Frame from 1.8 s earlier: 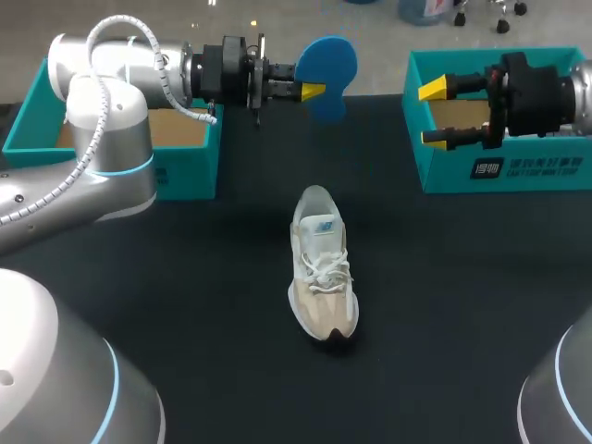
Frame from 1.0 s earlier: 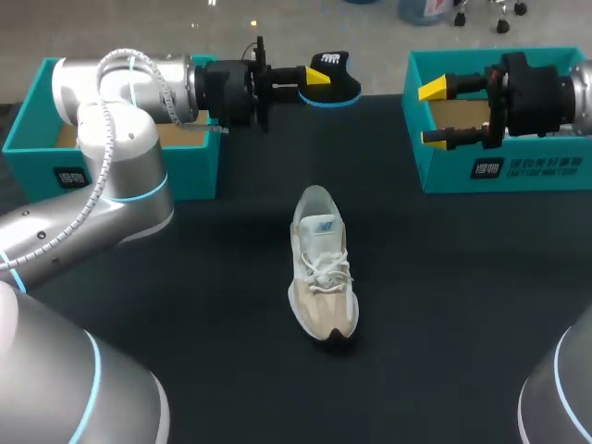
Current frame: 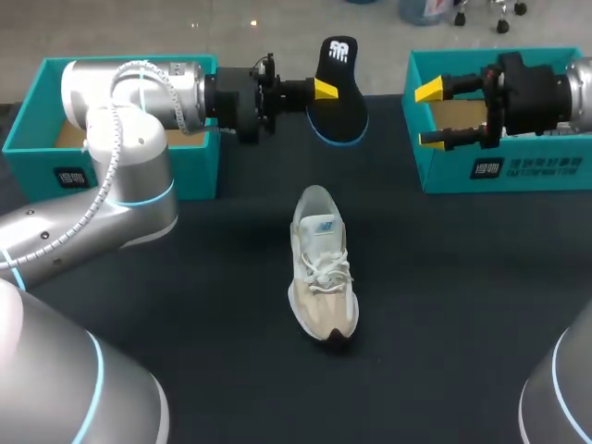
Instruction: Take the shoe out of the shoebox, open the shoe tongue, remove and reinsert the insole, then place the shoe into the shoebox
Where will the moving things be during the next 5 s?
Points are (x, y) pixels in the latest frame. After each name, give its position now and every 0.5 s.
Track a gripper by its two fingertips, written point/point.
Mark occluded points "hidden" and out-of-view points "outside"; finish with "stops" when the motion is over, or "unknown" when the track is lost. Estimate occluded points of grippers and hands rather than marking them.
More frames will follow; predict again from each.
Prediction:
black and blue insole: (338, 93) (358, 96) (368, 95) (371, 94) (374, 94) (377, 93) (382, 92) (379, 84) (369, 76) (359, 69) (349, 64)
left gripper: (338, 93)/(336, 97) (358, 95)/(356, 99) (368, 95)/(366, 98) (365, 91)/(361, 108) (359, 86)/(353, 120) (330, 88)/(324, 131) (285, 100)/(278, 137) (257, 118)/(247, 146) (253, 120)/(242, 147) (249, 122)/(237, 148) (246, 123)/(234, 149)
right gripper: (415, 95)/(419, 140) (388, 95)/(394, 124) (377, 97)/(383, 120) (375, 99)/(379, 116) (374, 102)/(377, 110) (376, 103)/(378, 107) (382, 103)/(383, 107) (378, 97)/(380, 101) (368, 90)/(369, 93) (358, 82)/(359, 85) (348, 78)/(349, 80)

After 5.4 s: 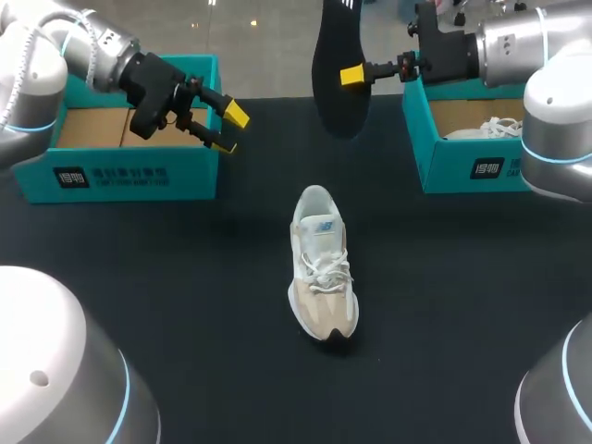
black and blue insole: (341, 63) (340, 67) (328, 92) (329, 97) (329, 118) (323, 132) (323, 134) (318, 140) (312, 145) (312, 151) (312, 157)
right gripper: (340, 78)/(342, 80) (340, 88)/(341, 91) (329, 120)/(330, 122) (329, 125)/(330, 127) (328, 147)/(329, 148) (324, 159)/(325, 161) (324, 160)/(325, 162) (320, 166)/(320, 168) (314, 171)/(314, 173) (314, 177)/(314, 179) (314, 183)/(314, 185)

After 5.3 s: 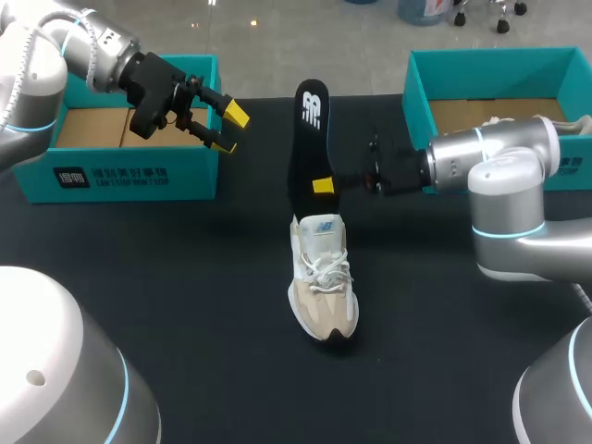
black and blue insole: (313, 160) (313, 176) (314, 192) (314, 194) (314, 194) (310, 199) (310, 205) (311, 211) (313, 224) (314, 232) (315, 239)
right gripper: (314, 187)/(314, 189) (314, 202)/(315, 204) (314, 218)/(315, 220) (314, 217)/(315, 219) (312, 206)/(313, 208) (309, 206)/(310, 208) (306, 206)/(307, 208) (303, 206)/(304, 208) (305, 220)/(306, 221) stops

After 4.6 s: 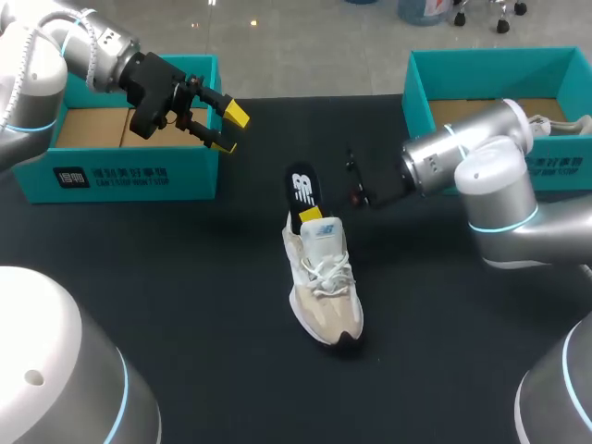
black and blue insole: (314, 233) (315, 241) (317, 252) (318, 253) (320, 263) (321, 266) stops
right gripper: (302, 219)/(302, 221) (301, 222)/(302, 224) (303, 230)/(304, 232) (298, 218)/(299, 220) (299, 224)/(300, 226) (297, 221)/(298, 222) (294, 220)/(295, 222) (291, 220)/(292, 222) (288, 206)/(290, 207) (288, 191)/(290, 192) (299, 191)/(301, 193)

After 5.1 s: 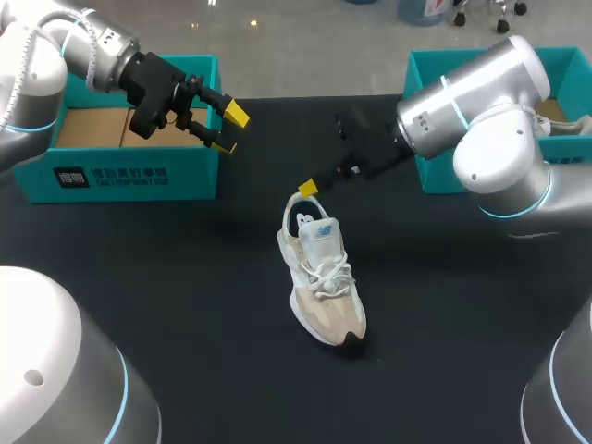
right gripper: (302, 191)/(303, 193) (302, 191)/(304, 193) (302, 194)/(305, 196) (305, 195)/(309, 196) (312, 220)/(315, 220) (310, 228)/(314, 228) (310, 242)/(314, 242) (307, 236)/(311, 236) (304, 236)/(308, 236) (301, 236)/(304, 236) (302, 242)/(305, 242)

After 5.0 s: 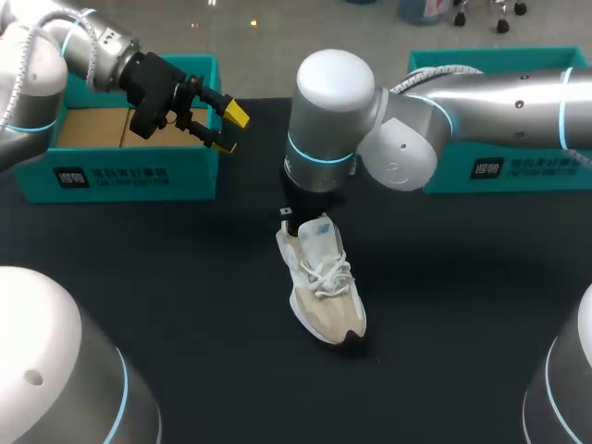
right gripper: (302, 242)/(305, 242) (303, 247)/(307, 247) (304, 242)/(308, 242) (306, 246)/(310, 246) (308, 250)/(312, 250) (310, 254)/(314, 254) (312, 243)/(316, 243) (312, 241)/(324, 238) (298, 246)/(343, 235) (293, 250)/(347, 236) (292, 244)/(345, 230)

